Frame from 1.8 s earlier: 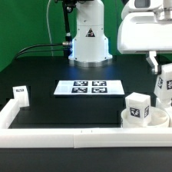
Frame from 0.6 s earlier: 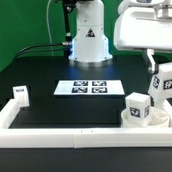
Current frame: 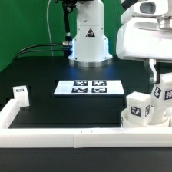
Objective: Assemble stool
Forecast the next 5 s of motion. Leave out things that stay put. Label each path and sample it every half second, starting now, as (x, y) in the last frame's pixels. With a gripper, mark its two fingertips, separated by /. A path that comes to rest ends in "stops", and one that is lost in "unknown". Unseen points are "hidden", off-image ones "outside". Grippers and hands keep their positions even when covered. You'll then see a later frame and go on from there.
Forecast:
white tagged stool leg: (163, 95) (165, 97) (167, 93) (167, 94) (163, 97) (162, 99) (161, 101) stops
gripper: (159, 82)/outside (161, 83)/outside (163, 80)/outside (163, 81)/outside (158, 85)/(170, 85) (157, 90)/(170, 91) (151, 90)/outside (160, 84)/outside (154, 81)/outside (153, 80)/outside (161, 83)/outside

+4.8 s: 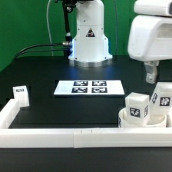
white tagged stool leg: (161, 101) (161, 101) (161, 101) (160, 101) (158, 100) (156, 99) (152, 100) (150, 100) (148, 101) (146, 101) (148, 103)
white tagged stool leg: (137, 110) (137, 110) (137, 110) (133, 107) (128, 103) (124, 99) (120, 98) (125, 94) (126, 94) (125, 95) (126, 99)
round white stool seat: (143, 121) (143, 121) (143, 121) (141, 119) (138, 117) (135, 115) (137, 116) (140, 114) (142, 115) (143, 116) (144, 118)
gripper: (154, 81)/outside (162, 84)/(169, 79) (164, 85)/(163, 77) (170, 97)/(167, 87) (167, 95)/(168, 91) (159, 92)/(167, 90) (151, 92)/(165, 92) (143, 93)/(159, 97) (142, 93)/(158, 99) (136, 94)/(149, 101) (144, 93)/(148, 100)

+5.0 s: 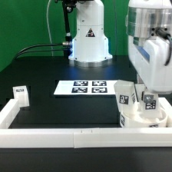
white tagged stool leg: (148, 103) (151, 103) (153, 104) (153, 104) (153, 104) (153, 104) (153, 104) (153, 104) (153, 104) (153, 104) (155, 104)
white tagged stool leg: (126, 99) (126, 102) (127, 105) stops
gripper: (144, 93)/(148, 100) (156, 94)/(156, 100) (154, 92)/(158, 103) (154, 85)/outside (151, 78)/outside (146, 78)/outside (148, 80)/outside (146, 81)/(170, 78) (147, 96)/(160, 90) (147, 98)/(157, 93) (144, 96)/(158, 95)

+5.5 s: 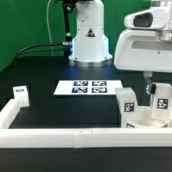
white tagged stool leg: (161, 104) (162, 104) (162, 105) (161, 106) (160, 107) (160, 107) stops
gripper: (155, 93)/outside (154, 94)/(170, 97) (156, 94)/(169, 98) (162, 94)/(163, 99) (164, 93)/(161, 100) (163, 85)/outside (154, 86)/outside (150, 90)/outside (156, 94)/outside (151, 98)/outside (146, 100)/outside

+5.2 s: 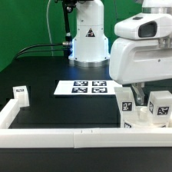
white tagged stool leg: (159, 108) (159, 109) (159, 108) (155, 108) (153, 108) (152, 107) (154, 107) (156, 107) stops
gripper: (146, 103)/outside (152, 101)/(169, 100) (151, 99)/(168, 102) (150, 98)/(163, 103) (154, 97)/(154, 103) (160, 98)/(153, 103) (164, 97)/(153, 104) (166, 81)/(170, 88) (157, 81)/outside (146, 83)/outside (143, 87)/outside

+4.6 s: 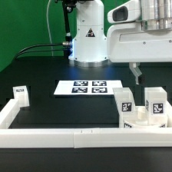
white tagged stool leg: (156, 107) (156, 107) (156, 107) (156, 107) (156, 107) (159, 107) (162, 107) (163, 108) stops
white tagged stool leg: (126, 105) (126, 105) (126, 105) (126, 105) (126, 105) (127, 105) (128, 106) (129, 106) (129, 106) (129, 106) (127, 106)
gripper: (145, 84)/outside (143, 88)/outside (144, 91)/outside (141, 93)/outside (145, 102)/outside (150, 102)/(170, 102) (154, 100)/(170, 103) (156, 100)/(168, 105) (162, 99)/(163, 106) (164, 100)/(161, 106) (166, 101)/(161, 106)

